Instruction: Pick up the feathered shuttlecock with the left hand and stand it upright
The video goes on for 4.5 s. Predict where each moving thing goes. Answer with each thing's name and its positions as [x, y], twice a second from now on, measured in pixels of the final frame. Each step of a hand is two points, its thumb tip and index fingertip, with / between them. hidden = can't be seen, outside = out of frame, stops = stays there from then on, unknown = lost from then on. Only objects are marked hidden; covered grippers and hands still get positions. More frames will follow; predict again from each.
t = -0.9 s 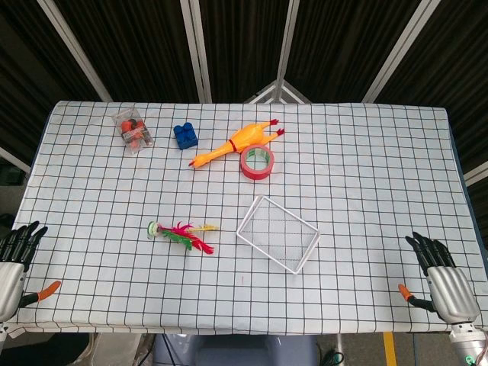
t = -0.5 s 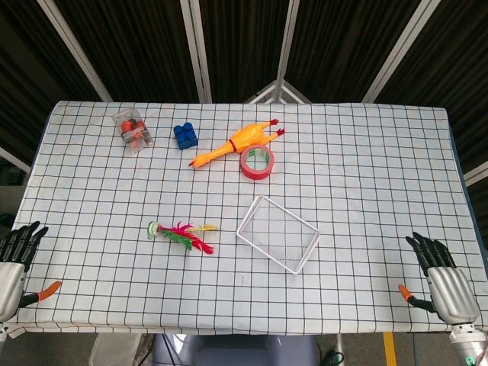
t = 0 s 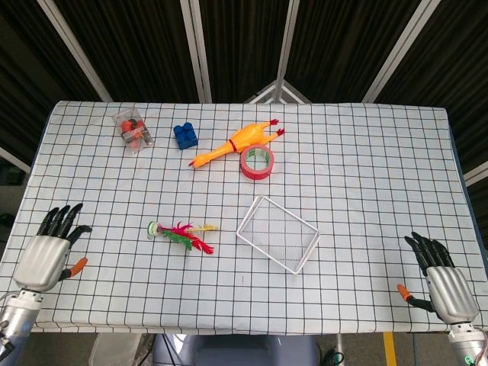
feathered shuttlecock: [180, 235] [180, 235] [180, 235] [180, 235] [180, 236] [177, 241] [170, 230] [170, 226] [167, 225] [151, 221]
left robot hand: [85, 259]/[91, 230] [160, 249]/[165, 232] [184, 248]/[187, 237] [188, 247]/[190, 239] [185, 247]/[186, 242] [178, 242]/[178, 238] [160, 233]/[161, 229] [155, 228]/[155, 225] [156, 231]/[157, 221] [152, 241]/[156, 207]

